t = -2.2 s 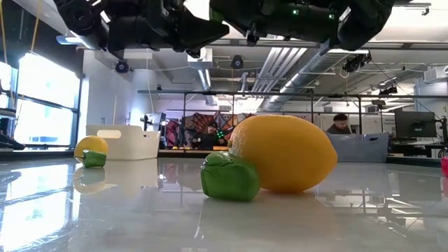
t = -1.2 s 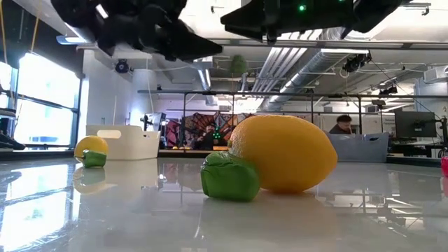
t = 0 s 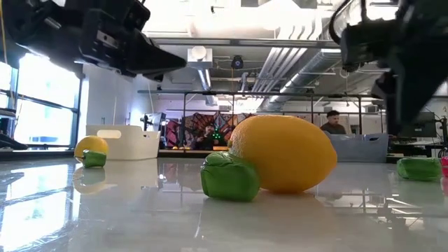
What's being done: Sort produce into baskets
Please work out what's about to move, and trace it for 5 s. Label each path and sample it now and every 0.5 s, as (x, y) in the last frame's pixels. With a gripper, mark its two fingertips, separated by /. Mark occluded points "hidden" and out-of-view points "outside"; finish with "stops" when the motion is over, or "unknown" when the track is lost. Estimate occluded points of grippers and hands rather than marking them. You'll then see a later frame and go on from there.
small green pepper: (419, 169) (403, 168) (388, 167) (382, 167) hidden (237, 89) (234, 81) (233, 77) (232, 77) (232, 77) (182, 56)
robot's left gripper: (185, 63)/(185, 63) (187, 71)/(187, 71) (188, 72)/(188, 72) (188, 74)/(188, 74) (204, 71)/(203, 71) (219, 65)/(212, 71) (233, 69)/(226, 79) (233, 64)/(226, 75) (232, 65)/(226, 74) (229, 71)/(226, 76) (216, 86)/(214, 88)
robot's right gripper: (406, 126)/(395, 136) (439, 173)/(418, 169) (416, 173)/(407, 171) (385, 165)/(385, 165) (270, 117)/(270, 117) (248, 97)/(248, 97) (245, 92)/(245, 92) (244, 85)/(244, 85) (243, 77)/(243, 77) (243, 78)/(243, 78) (245, 81)/(244, 87)

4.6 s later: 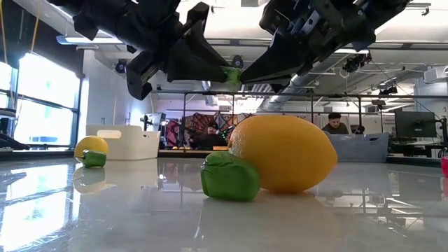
small green pepper: (232, 77) (170, 51) (62, 2) hidden hidden hidden hidden hidden hidden hidden hidden
robot's left gripper: (229, 72)/(225, 77) (209, 76)/(208, 78) outside outside outside outside (117, 43)/(116, 43) (194, 54)/(194, 54) (215, 68)/(215, 68) (225, 83)/(225, 83) (208, 82)/(208, 82)
robot's right gripper: (243, 78)/(242, 79) (247, 84)/(246, 89) (250, 94)/(250, 96) (251, 95)/(251, 98) (251, 96)/(251, 98) (251, 96)/(251, 98) (253, 98)/(253, 100) (253, 103)/(254, 104) (251, 106)/(254, 107) (241, 108)/(243, 110) (281, 115)/(279, 118)

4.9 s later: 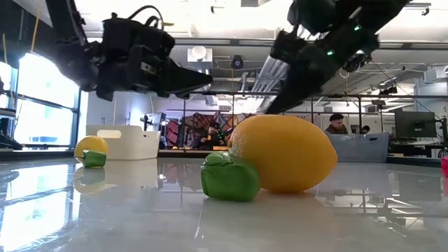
small red pepper: (445, 167) (445, 167) (445, 167) (445, 167) (441, 167) (394, 141) (351, 121) (339, 119) hidden hidden hidden
robot's left gripper: (211, 80)/(211, 80) (206, 82)/(206, 82) (207, 84)/(207, 84) (206, 89)/(206, 89) (208, 87)/(208, 87) (208, 87)/(208, 87) (208, 90)/(208, 90) stops
robot's right gripper: (268, 114)/(266, 117) (359, 124)/(353, 128) (428, 140)/outside outside outside (425, 151)/(426, 151) (337, 105)/(338, 105) (337, 131)/(338, 131) (338, 144)/(339, 144) (335, 152)/(338, 152) (319, 139)/(329, 137)

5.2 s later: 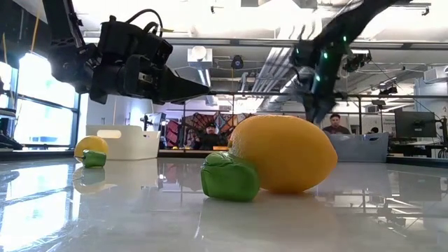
yellow lemon: (91, 149) (91, 149) (91, 149) (91, 149) (91, 149) (94, 145) (100, 137) (106, 130) (123, 122) (133, 117) hidden
robot's left gripper: (207, 91)/(207, 91) (207, 91)/(207, 91) (202, 95)/(202, 95) (140, 102)/(139, 102) (104, 124)/(81, 127) (111, 142)/(74, 145) (102, 152)/(78, 154) (120, 129)/(106, 131) (143, 102)/(143, 103) (140, 122)/(143, 122) (139, 134)/(143, 135)
robot's right gripper: (309, 125)/(317, 123) (286, 106)/(286, 106) (275, 101)/(275, 101) (278, 100)/(278, 100) (279, 102)/(279, 102) (281, 105)/(281, 105) stops

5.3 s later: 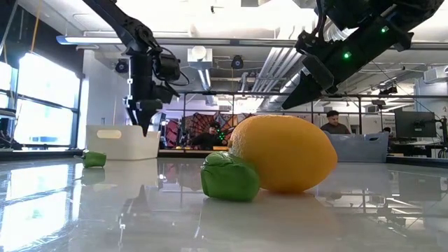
small green pepper: hidden hidden hidden hidden hidden hidden hidden hidden (217, 137) (197, 120) (195, 118)
robot's left gripper: (137, 131)/(142, 135) (162, 107)/(165, 108) (187, 92)/(188, 92) (182, 84)/(181, 83) (173, 93)/(171, 92) (172, 96)/(170, 95) (171, 102)/(170, 102) (171, 105)/(170, 105) (170, 115)/(167, 115) (185, 124)/(182, 130) (191, 118)/(188, 124)
robot's right gripper: (283, 108)/(283, 108) (285, 109)/(285, 109) (287, 103)/(287, 103) (286, 103)/(286, 103) (260, 122)/(260, 122) (232, 137)/(236, 134) (224, 155)/(228, 149) (229, 152)/(230, 152) (213, 124)/(213, 124) (196, 99)/(196, 99) (195, 96)/(195, 96)

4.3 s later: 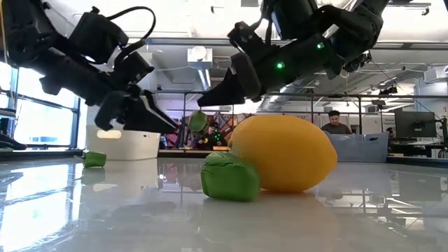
small green pepper: (197, 121) (195, 119) (194, 116) (173, 109) (147, 102) hidden hidden hidden hidden hidden hidden
robot's left gripper: (177, 128)/(174, 131) (190, 120)/(186, 127) (191, 120)/(189, 123) (189, 123)/(188, 125) (161, 116)/(157, 117) outside outside outside (116, 75)/(115, 74) (176, 68)/(176, 68) (184, 85)/(184, 84)
robot's right gripper: (199, 104)/(199, 104) (195, 97)/(195, 97) (195, 96)/(195, 96) (201, 95)/(202, 95) (230, 88)/(235, 89) (235, 98)/(237, 98) (236, 99)/(238, 99) (236, 100)/(239, 99) (241, 106)/(241, 106) (248, 115)/(248, 115) (252, 109)/(252, 109)

